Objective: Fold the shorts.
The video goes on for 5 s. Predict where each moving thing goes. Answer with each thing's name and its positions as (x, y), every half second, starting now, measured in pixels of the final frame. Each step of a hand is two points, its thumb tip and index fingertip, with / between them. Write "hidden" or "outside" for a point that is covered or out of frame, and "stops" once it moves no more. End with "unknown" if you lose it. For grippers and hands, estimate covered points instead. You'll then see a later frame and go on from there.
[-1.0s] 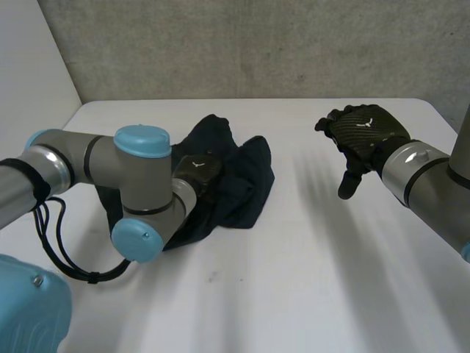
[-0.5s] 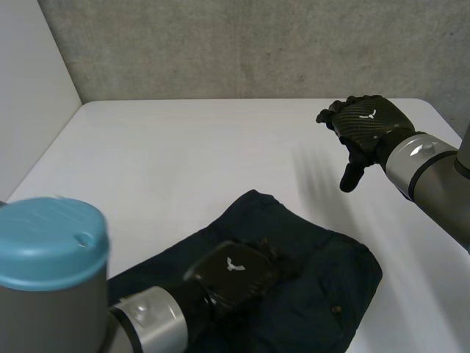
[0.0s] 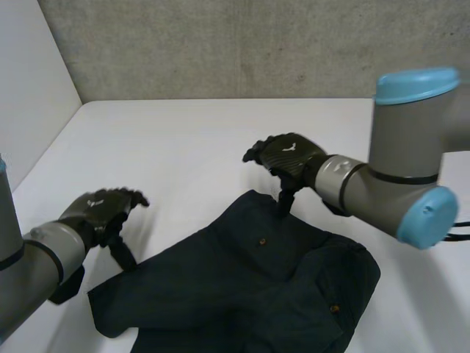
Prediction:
dark shorts: (245, 295) (245, 296) (247, 282) (236, 211) (219, 36) (229, 104) (240, 172) (242, 186) (241, 183) (242, 189) (246, 223)
left robot hand: (131, 268)/(148, 204) (112, 309)/(128, 260) (118, 263)/(126, 253) (119, 214)/(128, 205) outside outside (127, 240)/(137, 199) (124, 234)/(132, 193) (135, 248)/(143, 194) (154, 255)/(164, 229) (147, 295)/(165, 277)
right robot hand: (281, 215)/(245, 160) (261, 227)/(247, 211) (267, 185)/(254, 173) (276, 140)/(263, 127) outside outside (330, 246)/(312, 199) (319, 239)/(304, 201) (321, 214)/(309, 189) (327, 219)/(315, 195) (349, 267)/(330, 239)

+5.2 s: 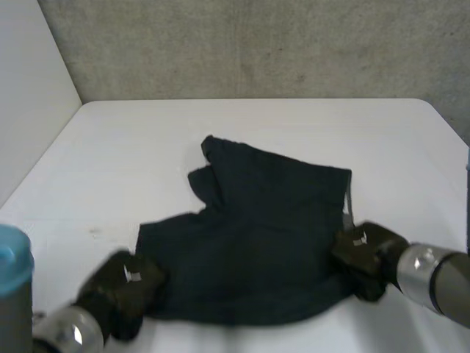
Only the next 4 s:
dark shorts: (248, 242) (244, 254) (244, 254) (243, 253) (241, 252) (239, 252) (239, 252) (237, 249) (237, 246)
left robot hand: (137, 321)/(160, 299) (166, 210)/(193, 153) (190, 205)/(203, 181) (192, 199)/(199, 188) (165, 208)/(172, 194) (164, 214)/(172, 192) (164, 218)/(172, 196) (156, 255)/(170, 223) (152, 306)/(172, 276)
right robot hand: (362, 296)/(339, 265) (371, 285)/(347, 256) (369, 286)/(345, 256) (367, 290)/(344, 258) (366, 291)/(342, 258) (367, 292)/(343, 259) (365, 291)/(342, 259) (358, 269)/(340, 240) (351, 239)/(338, 213)

